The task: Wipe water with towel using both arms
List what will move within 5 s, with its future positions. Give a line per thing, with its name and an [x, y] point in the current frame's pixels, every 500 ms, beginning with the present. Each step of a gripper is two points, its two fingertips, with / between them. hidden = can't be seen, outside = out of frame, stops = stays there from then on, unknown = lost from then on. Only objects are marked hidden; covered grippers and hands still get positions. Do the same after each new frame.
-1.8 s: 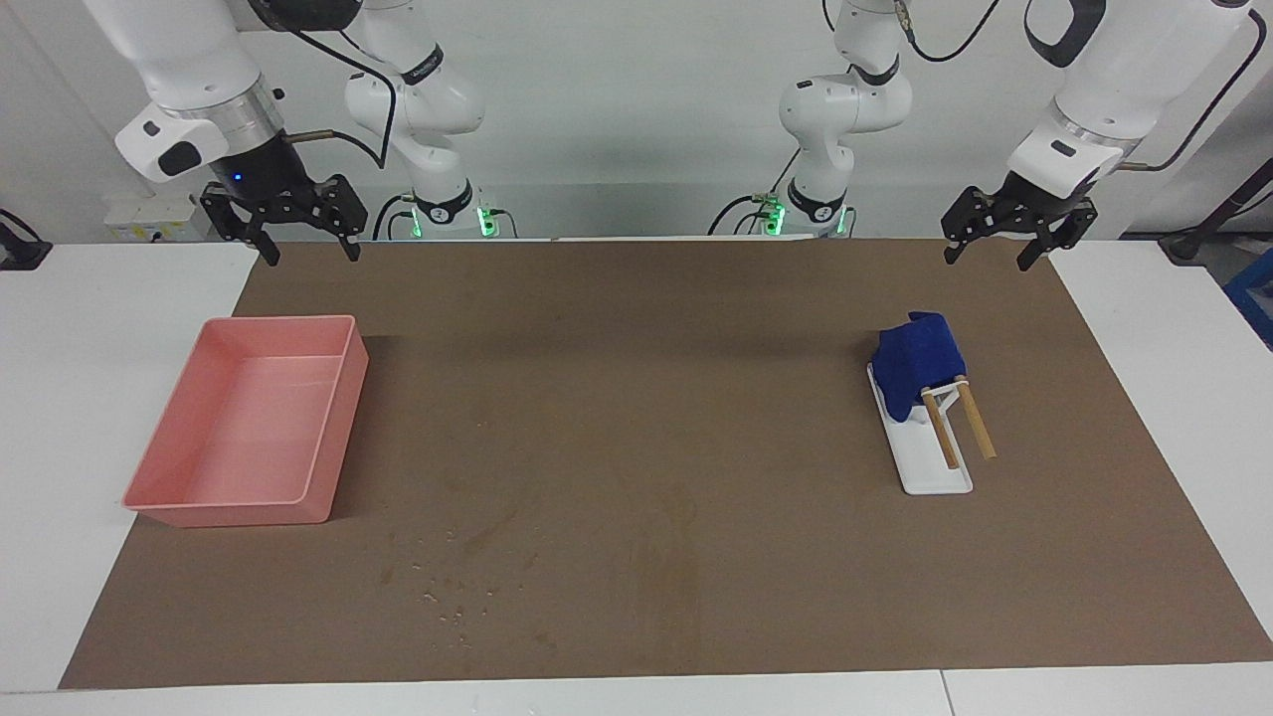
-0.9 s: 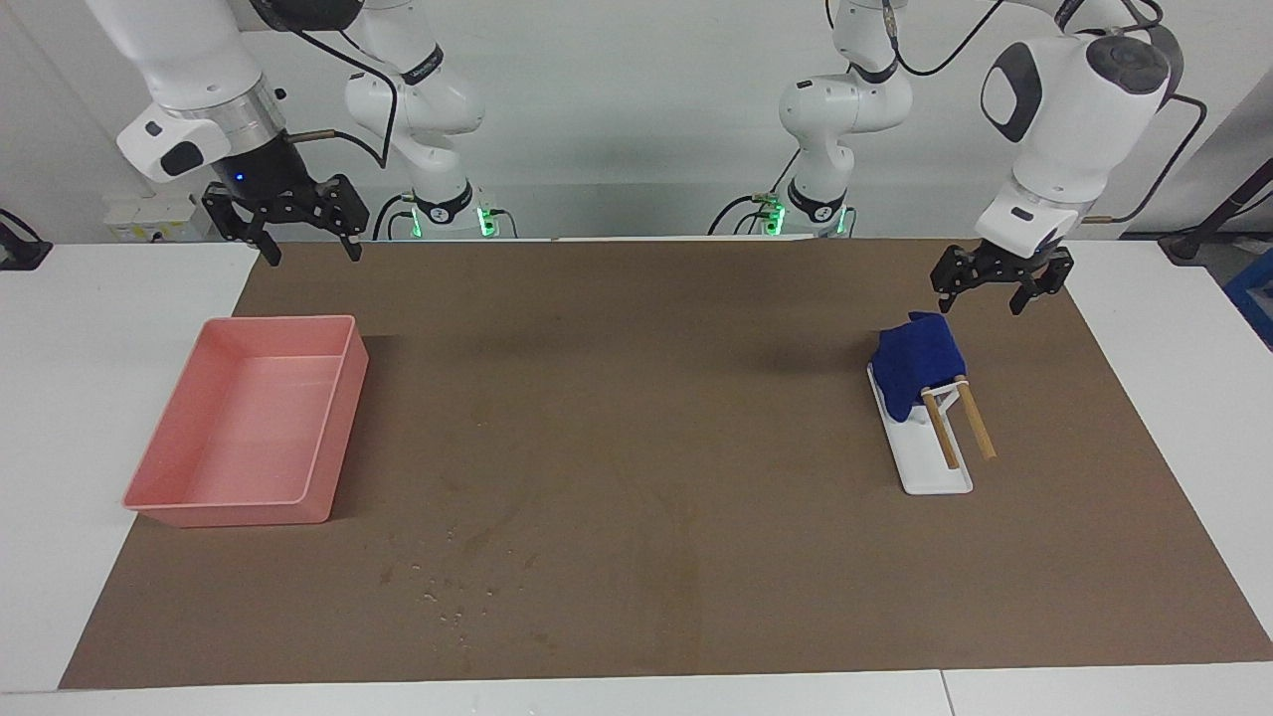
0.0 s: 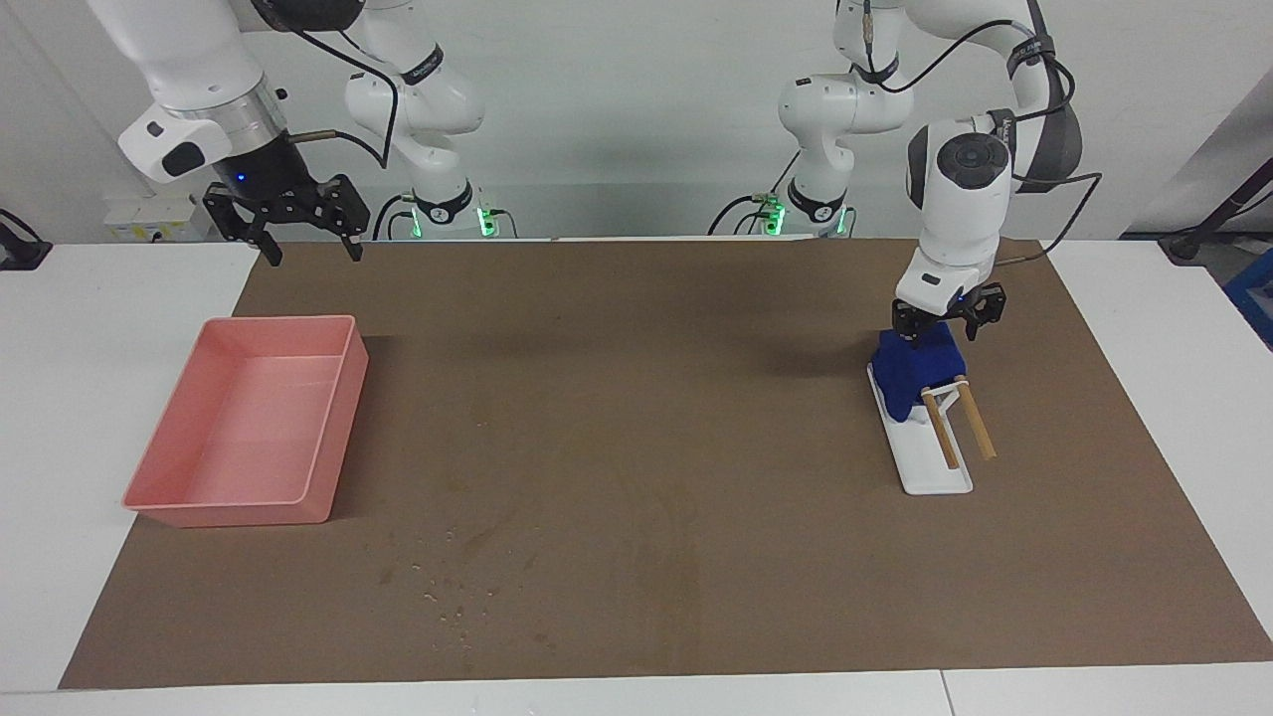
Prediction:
blue towel: [917, 362] [917, 364] [915, 365] [913, 366] [913, 366] [913, 366] [913, 366] [917, 363] [904, 352] [842, 342] [750, 339]
robot's left gripper: [914, 345]/[966, 336] [913, 349]/[959, 342] [937, 348]/[951, 345] [937, 348]/[951, 345] [936, 348]/[951, 345] [935, 351]/[959, 347] [945, 352]/[947, 351] [952, 347]/[953, 347] [928, 308]/[929, 308] [877, 290]/[877, 290] [759, 287]/[759, 287]
robot's right gripper: [280, 260]/[355, 256] [281, 260]/[355, 256] [281, 260]/[356, 256] [281, 260]/[356, 256] [281, 260]/[356, 256] [281, 260]/[356, 256] [281, 260]/[356, 256] [281, 260]/[356, 256] [282, 260]/[356, 256] [350, 255]/[411, 254] [480, 287]/[511, 298]

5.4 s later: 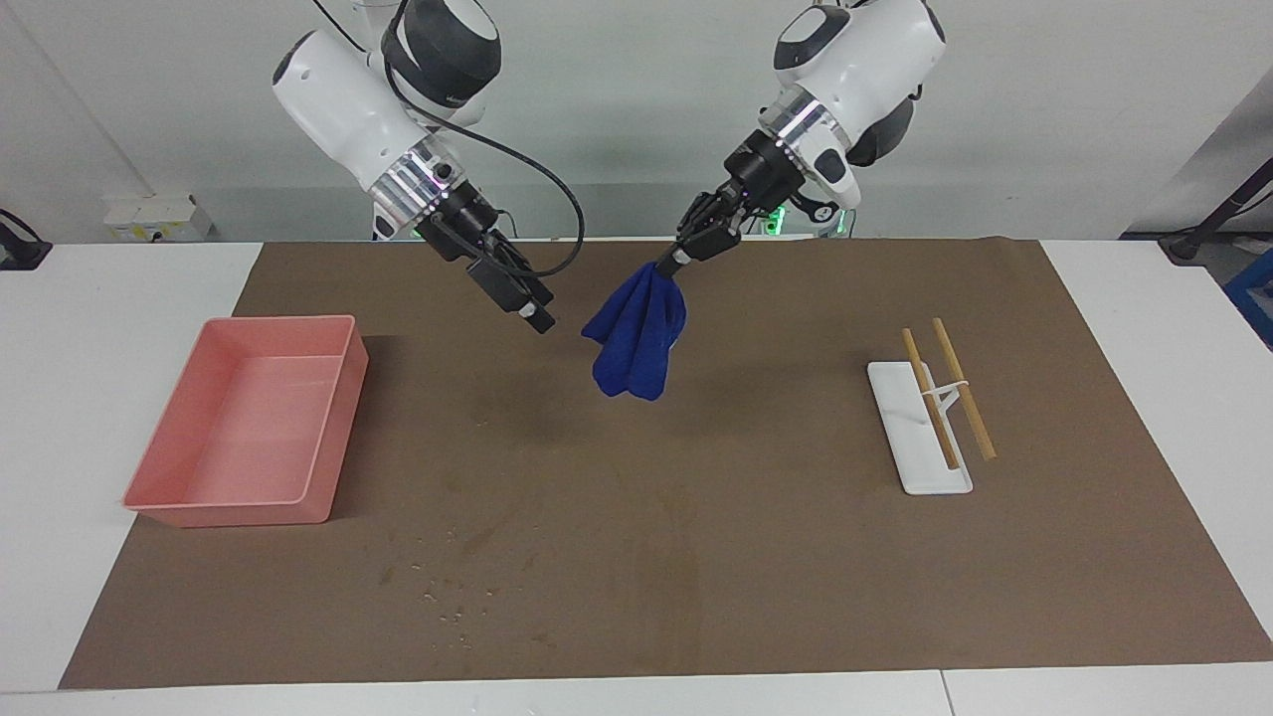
blue towel: [636, 332] [598, 322] [588, 320] [603, 318] [562, 329] [487, 383] [477, 422] [477, 399] [480, 348] [409, 287] [265, 347]
robot's left gripper: [654, 273]/[654, 273] [608, 263]/[608, 263] [590, 253]/[590, 253] [595, 259]/[594, 259] [598, 263]/[594, 261] [671, 300]/[673, 284] [783, 330]/[826, 321] [870, 304]/[935, 306] [911, 281]/[978, 284] [910, 285]/[976, 289] [916, 266]/[984, 269]
robot's right gripper: [548, 305]/[549, 328] [587, 300]/[586, 331] [605, 294]/[611, 327] [611, 308]/[617, 322] [566, 317]/[575, 320] [479, 378]/[491, 378] [475, 424]/[487, 423] [467, 398]/[478, 397] [479, 341]/[490, 341] [396, 278]/[408, 277] [247, 340]/[262, 336]

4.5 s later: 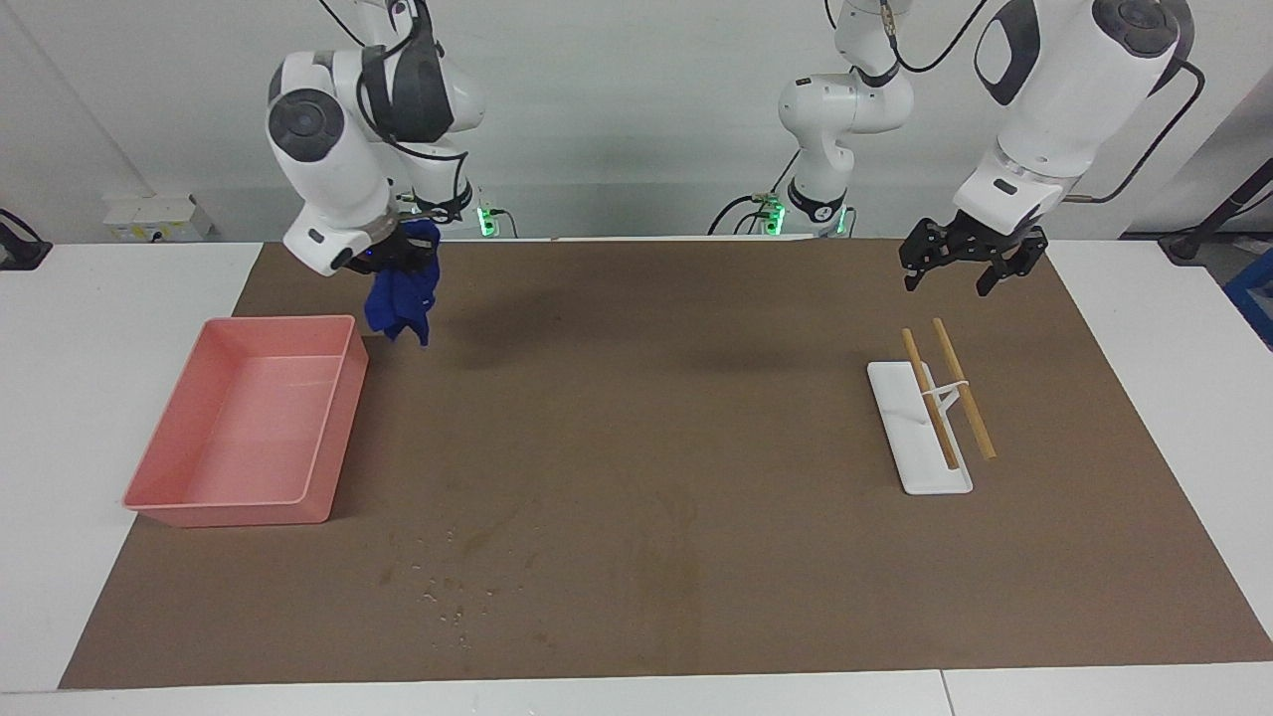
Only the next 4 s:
blue towel: [404, 284] [263, 350] [290, 412] stops
robot's right gripper: [389, 278]/[401, 277] [245, 342]/[260, 339] [213, 356]/[271, 340] [234, 258]/[310, 244] [274, 225]/[351, 219] [313, 241]/[389, 232] [322, 252]/[397, 244] [287, 252]/[362, 248] [283, 252]/[357, 248]

